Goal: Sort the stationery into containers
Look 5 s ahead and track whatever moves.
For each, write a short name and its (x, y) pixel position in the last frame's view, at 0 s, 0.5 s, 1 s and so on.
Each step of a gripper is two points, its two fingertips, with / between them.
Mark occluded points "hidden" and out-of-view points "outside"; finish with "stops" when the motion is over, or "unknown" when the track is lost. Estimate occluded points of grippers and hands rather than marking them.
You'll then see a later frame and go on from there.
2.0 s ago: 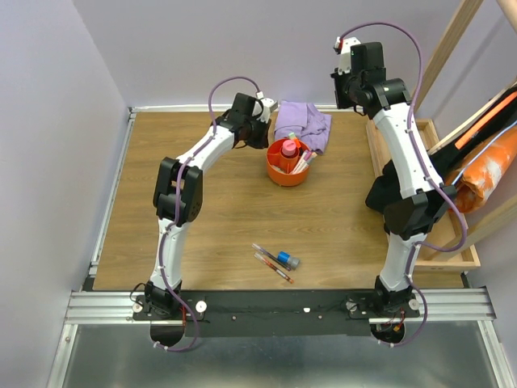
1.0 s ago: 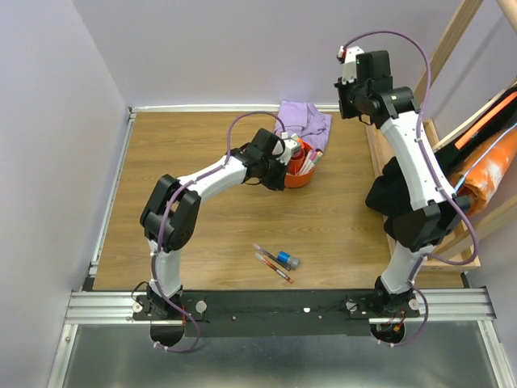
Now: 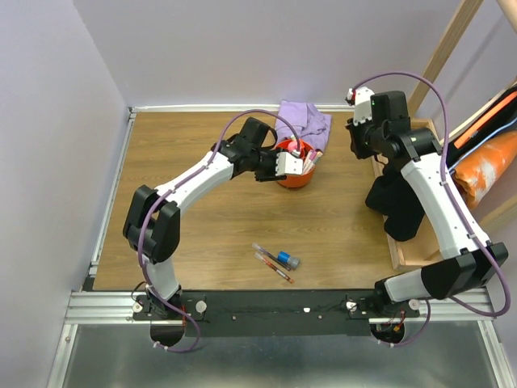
blue and grey glue stick: (288, 259) (288, 259) (288, 259) (288, 259) (288, 259) (288, 259) (288, 259) (288, 259) (288, 259) (288, 258) (287, 237)
robot's left gripper: (280, 168)/(279, 178) (288, 167)/(287, 173) (289, 176)/(289, 179) (296, 177)/(296, 177) (308, 175)/(311, 179) (280, 168)/(288, 179) (190, 205)/(207, 206) (170, 197)/(194, 195) (172, 199)/(196, 196) (175, 199)/(198, 196) (177, 196)/(199, 191)
robot's right gripper: (353, 148)/(354, 148) (349, 153)/(352, 152) (350, 157)/(354, 155) (350, 158)/(354, 156) (352, 158)/(355, 156) (349, 162)/(355, 159) (300, 226)/(306, 222) (279, 265)/(289, 253) (277, 262)/(286, 251) (279, 260)/(286, 250) (276, 233)/(280, 228)

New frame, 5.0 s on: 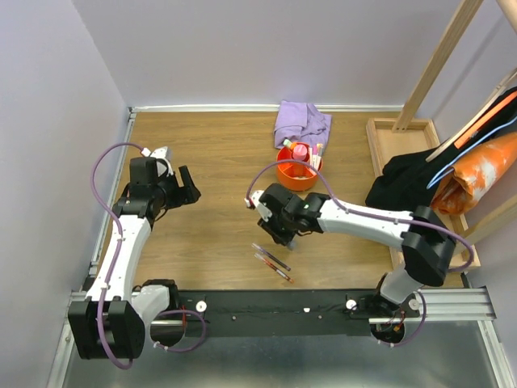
blue and grey glue stick: (286, 242) (296, 179) (299, 156) (296, 160) (291, 169) (288, 175) hidden (288, 176) stops
robot's left gripper: (176, 197)/(199, 192) (182, 181)/(203, 176) (183, 176)/(204, 171) (182, 176)/(203, 171) (181, 176)/(203, 172) (181, 176)/(203, 172) (196, 178)/(217, 178) (173, 186)/(197, 185) (249, 218)/(253, 235) (196, 198)/(213, 206) (169, 194)/(191, 195)
robot's right gripper: (277, 238)/(281, 233) (298, 165)/(304, 161) (298, 150)/(304, 147) (293, 158)/(298, 155) (289, 165)/(294, 161) (289, 169)/(297, 161) (283, 174)/(290, 164) (265, 252)/(268, 244) (302, 168)/(312, 163) (274, 242)/(280, 233) (267, 255)/(273, 248)

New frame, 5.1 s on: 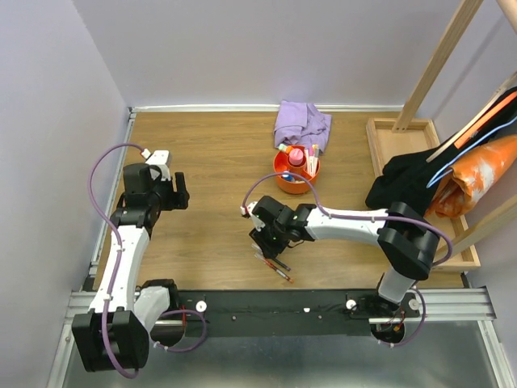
dark pen with clear cap: (271, 257) (271, 257) (264, 242) (265, 193) (267, 154) (270, 154) (273, 154) (279, 159) stops
robot's left gripper: (166, 194)/(188, 194) (160, 192)/(183, 191) (163, 192)/(186, 191) (171, 183)/(192, 183) (175, 181)/(195, 179) (176, 180)/(195, 178) (176, 182)/(195, 180) (175, 180)/(195, 178) (164, 175)/(186, 172) (165, 178)/(187, 175) (166, 181)/(188, 178)
robot's right gripper: (265, 256)/(271, 249) (265, 253)/(268, 250) (259, 237)/(259, 237) (264, 155)/(264, 155) (262, 147)/(262, 147) (267, 143)/(267, 143) (268, 153)/(272, 150) (260, 149)/(268, 141) (250, 257)/(256, 246) (255, 261)/(260, 252) (257, 260)/(258, 258)

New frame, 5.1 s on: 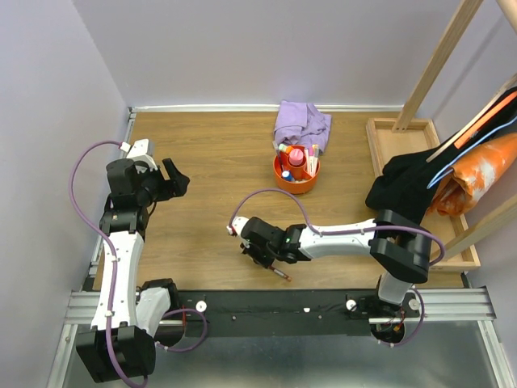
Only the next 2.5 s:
red pen with clear cap: (271, 267) (238, 226) (259, 158) (274, 150) (275, 155) (279, 158)
robot's left gripper: (166, 181)/(188, 178) (166, 181)/(188, 177) (171, 174)/(192, 171) (172, 163)/(192, 161) (172, 159)/(192, 158) (172, 159)/(192, 157)
robot's right gripper: (257, 259)/(257, 259) (224, 214)/(224, 214) (244, 143)/(244, 143) (262, 131)/(262, 131) (262, 139)/(262, 139) (259, 144)/(274, 132)

